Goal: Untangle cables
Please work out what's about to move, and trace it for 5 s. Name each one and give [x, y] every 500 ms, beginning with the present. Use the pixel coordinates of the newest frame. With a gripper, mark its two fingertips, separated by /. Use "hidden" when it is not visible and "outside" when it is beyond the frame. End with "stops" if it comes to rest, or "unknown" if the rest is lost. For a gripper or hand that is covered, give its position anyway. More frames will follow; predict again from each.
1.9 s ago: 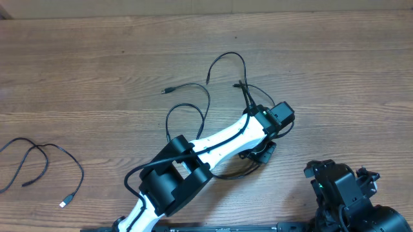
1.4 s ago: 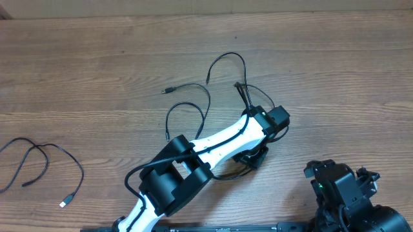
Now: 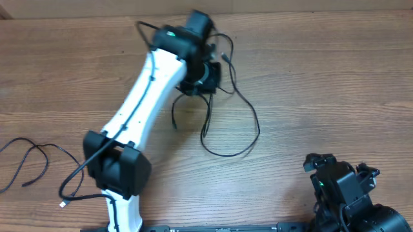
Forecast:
black USB cable: [208, 81] [204, 74] [204, 73] [190, 70] [136, 74] [124, 63] [128, 68] [132, 73] [170, 91] [194, 103] [200, 106]
long black cable with slim plugs: [218, 115] [216, 113] [216, 113] [224, 110] [272, 98] [292, 102] [290, 101] [288, 99] [285, 94] stops
robot's left gripper: [214, 91]/[215, 91] [205, 80]/[205, 80] [209, 78]/[209, 78] [187, 56]/[187, 56] [63, 23]/[64, 23] [66, 20]/[66, 20] [69, 21]/[69, 21] [69, 29]/[69, 29] [138, 55]/[138, 55] [180, 84]/[181, 84] [196, 107]/[196, 107]
robot's right gripper: [311, 158]/[324, 190] [289, 149]/[302, 179] [241, 135]/[256, 158] [246, 138]/[246, 138] [326, 120]/[326, 120] [351, 136]/[351, 136] [332, 123]/[343, 147] [310, 111]/[327, 135] [295, 104]/[313, 122] [298, 111]/[318, 129] [298, 112]/[319, 130]

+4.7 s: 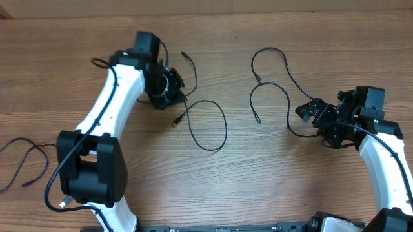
black USB cable: [199, 106] [201, 106] [204, 106] [206, 106] [195, 105] [181, 101] [177, 100] [180, 103] [178, 104] [141, 76] [95, 58]
robot's left gripper: [186, 99]/[187, 99] [196, 109]/[199, 105] [195, 108]/[201, 93] [201, 103]/[203, 97] [190, 100]/[190, 100] [140, 77]/[140, 77] [165, 87]/[171, 87] [166, 99]/[176, 102] [172, 103]/[172, 103] [133, 70]/[133, 70] [46, 56]/[46, 55]

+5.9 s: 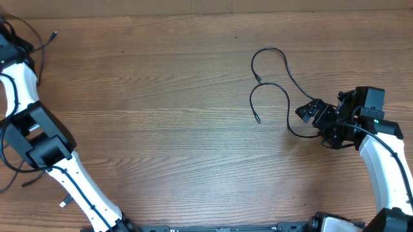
long black cable with slim plugs: [285, 94] [285, 94] [285, 94] [285, 94] [285, 94] [277, 94] [264, 95] [264, 97] stops
robot's left gripper: [15, 53]/[15, 53] [27, 89]/[43, 66] outside [66, 35]/[81, 8] [156, 61]/[188, 50] [151, 67]/[186, 58] [136, 70]/[171, 60] [168, 71]/[200, 61] [239, 76]/[272, 73] [258, 85]/[287, 86] [263, 97]/[289, 99]
robot's right gripper: [298, 112]/[319, 130] [298, 112]/[319, 130] [298, 112]/[319, 130] [298, 112]/[319, 130] [298, 112]/[319, 130] [279, 97]/[295, 111] [231, 136]/[257, 140] [287, 135]/[324, 149] [318, 135]/[350, 161] [320, 142]/[353, 168] [320, 140]/[352, 167]

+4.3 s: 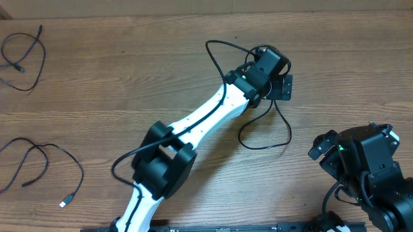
long black cable with slim plugs: [264, 100] [264, 100] [264, 100] [264, 100] [259, 99] [241, 97] [190, 87] [153, 80] stops
robot's left gripper: [256, 84]/[287, 85] [261, 90]/[288, 91] [263, 96]/[286, 99] [257, 94]/[278, 100] [258, 97]/[271, 100] [258, 97]/[258, 97] [184, 69]/[184, 68] [109, 53]/[109, 53] [138, 66]/[162, 55] [157, 84]/[180, 79] [159, 89]/[174, 87]

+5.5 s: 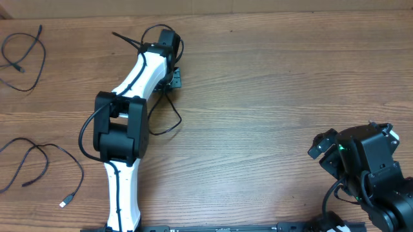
long black cable with slim plugs: [159, 80] [125, 71] [92, 63] [85, 62] [84, 70] stops
robot's left gripper: [164, 88]/[164, 88] [110, 74]/[111, 74] [77, 46]/[78, 46] [54, 38]/[54, 38] [78, 57]/[78, 57] [72, 59]/[101, 62] [97, 53]/[127, 52] [87, 36]/[123, 30] [75, 54]/[116, 45] [85, 118]/[124, 110] [96, 148]/[132, 139]

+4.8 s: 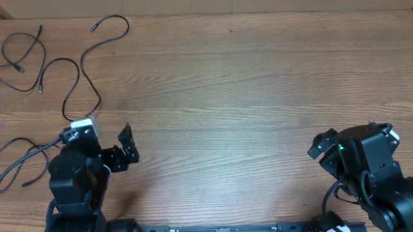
robot's left gripper: [92, 136]/[129, 127] [99, 158]/[135, 149] [103, 160]/[139, 153] [115, 155]/[150, 155] [115, 145]/[149, 145] [116, 137]/[149, 137] stops

